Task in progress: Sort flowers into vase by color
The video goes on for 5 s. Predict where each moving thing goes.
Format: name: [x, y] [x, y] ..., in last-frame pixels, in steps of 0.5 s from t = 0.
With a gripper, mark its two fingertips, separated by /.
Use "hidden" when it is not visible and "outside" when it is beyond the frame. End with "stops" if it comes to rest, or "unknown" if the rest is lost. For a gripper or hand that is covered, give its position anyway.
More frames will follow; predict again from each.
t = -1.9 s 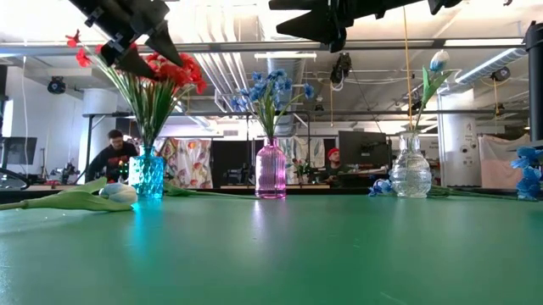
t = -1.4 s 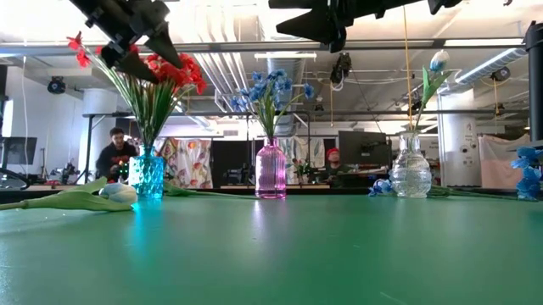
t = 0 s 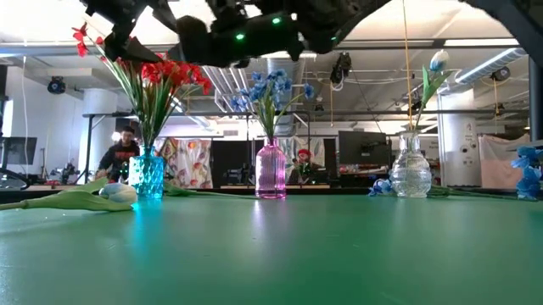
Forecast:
red flower bunch: [134, 91] [136, 89] [141, 84] [144, 81] [145, 80] [146, 80] [147, 79] [149, 77] [151, 75] stops
red flower bunch: [154, 100] [151, 101] [151, 100] [150, 99] [150, 99] [150, 99] [149, 99] [146, 99] stops
robot's left gripper: [166, 62]/[187, 37] [168, 59]/[185, 35] [167, 55]/[164, 49] [156, 61]/[139, 53] [154, 57]/[133, 40] [151, 64]/[127, 47] [161, 49]/[137, 26] [172, 39]/[152, 10] [176, 40]/[156, 13] [171, 29]/[149, 2] [157, 40]/[138, 15]
robot's right gripper: [169, 54]/[186, 56] [140, 69]/[159, 71] [148, 86]/[165, 87] [165, 94]/[177, 92] [168, 67]/[179, 66] [161, 38]/[173, 39] [158, 48]/[168, 46] [158, 45]/[169, 45] [161, 44]/[169, 44] [166, 46]/[167, 46] [169, 49]/[170, 49]

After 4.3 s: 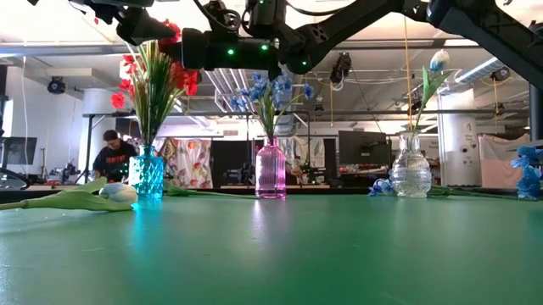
red flower bunch: [152, 74] [152, 72] [151, 70] [148, 64] [148, 61] [148, 58] [153, 50] [159, 42] [180, 27] [203, 22] [203, 53]
red flower bunch: [164, 97] [164, 97] [157, 97] [129, 97] [130, 96] [131, 96] [133, 97] stops
red flower bunch: [143, 100] [142, 100] [135, 100] [103, 101] stops
blue glass vase: [146, 174] [146, 174] [140, 174] [113, 173] stops
robot's left gripper: [173, 32]/[151, 5] [165, 31]/[143, 2] [151, 23]/outside [145, 5]/outside [148, 0]/outside outside outside outside outside outside outside
robot's right gripper: [165, 46]/[168, 46] [167, 46]/[168, 46] [172, 51]/[173, 51] [172, 51]/[173, 51] [172, 45]/[173, 45] [172, 43]/[173, 43] [173, 39]/[174, 39] [177, 20]/[178, 20] [197, 1]/[198, 1] outside [231, 7]/[235, 22]

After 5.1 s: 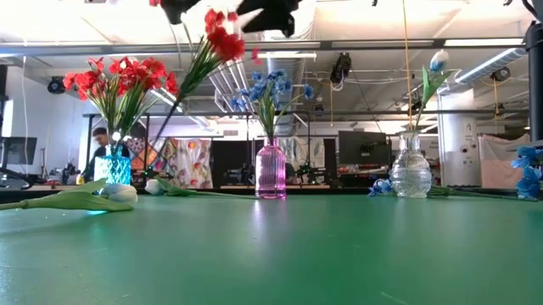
red flower bunch: [202, 61] [191, 53] [197, 43] [204, 33] [212, 3] [212, 2] [205, 5] [197, 41] [214, 73] [279, 24] [304, 4]
robot's right gripper: [240, 14]/[244, 30] [228, 47]/[237, 66] [193, 78]/[207, 93] [194, 85]/[194, 86] [196, 36]/[196, 36] [191, 28]/[191, 28] [186, 38]/[186, 38] [190, 66]/[190, 66] [246, 119]/[246, 119] [276, 36]/[276, 36] [265, 8]/[265, 8]

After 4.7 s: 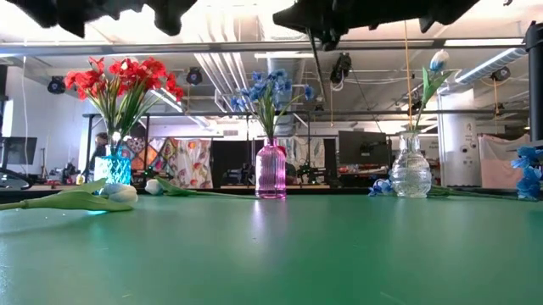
red flower bunch: [305, 4] [302, 4] [299, 4] [297, 4] [297, 4] [266, 4] [231, 3] [164, 19] [132, 32] [115, 37] [114, 42]
robot's left gripper: outside outside outside outside outside outside outside [170, 27]/[170, 27] [140, 40]/[140, 40] [123, 45]/[123, 45] [118, 53]/[118, 53]
robot's right gripper: [272, 19]/[272, 19] [264, 10]/[264, 10] [264, 11]/[264, 11] [264, 12]/[264, 12] [264, 12]/[264, 12] [264, 4]/[266, 13] outside/[275, 7] outside/[275, 14] [271, 6]/[276, 24] [272, 12]/[278, 29] [272, 12]/[278, 29]

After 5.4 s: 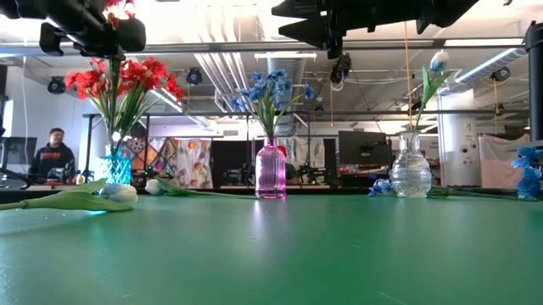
red flower bunch: [116, 47] [117, 51] [120, 54] [121, 56] [122, 64] [120, 74] [120, 82] [120, 86] [122, 86] [124, 87] [127, 88]
robot's left gripper: [121, 57]/[121, 57] [121, 59]/[121, 59] [124, 62]/[124, 62] [125, 62]/[125, 62] [125, 73]/[125, 73] [123, 80]/[123, 80] [124, 90]/[124, 90] [123, 94]/[123, 94] [125, 95]/[125, 95] [125, 95]/[128, 95] [126, 100]/[144, 97]

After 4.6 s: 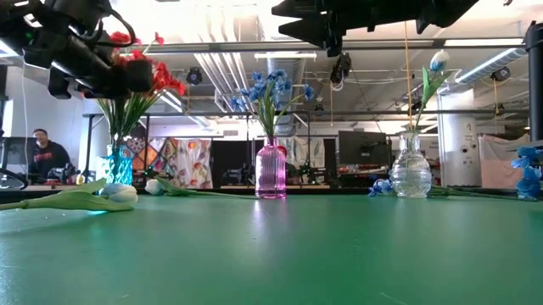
robot's left gripper: [124, 96]/[131, 95] [127, 102]/[147, 98] [125, 105]/[147, 101] [123, 110]/[145, 104] [125, 116]/[146, 108] [112, 117]/[134, 110] [112, 119]/[133, 111] [102, 121]/[123, 113] [98, 118]/[119, 110] [79, 122]/[100, 112] [74, 118]/[86, 101]
robot's right gripper: [272, 12]/[278, 28] [272, 12]/[278, 28] [272, 12]/[278, 28] [272, 12]/[278, 28] [272, 12]/[278, 28] [272, 12]/[278, 28] [272, 12]/[278, 28] [272, 12]/[278, 28] [272, 12]/[278, 28] [272, 16]/[278, 32] [288, 28]/[295, 47]

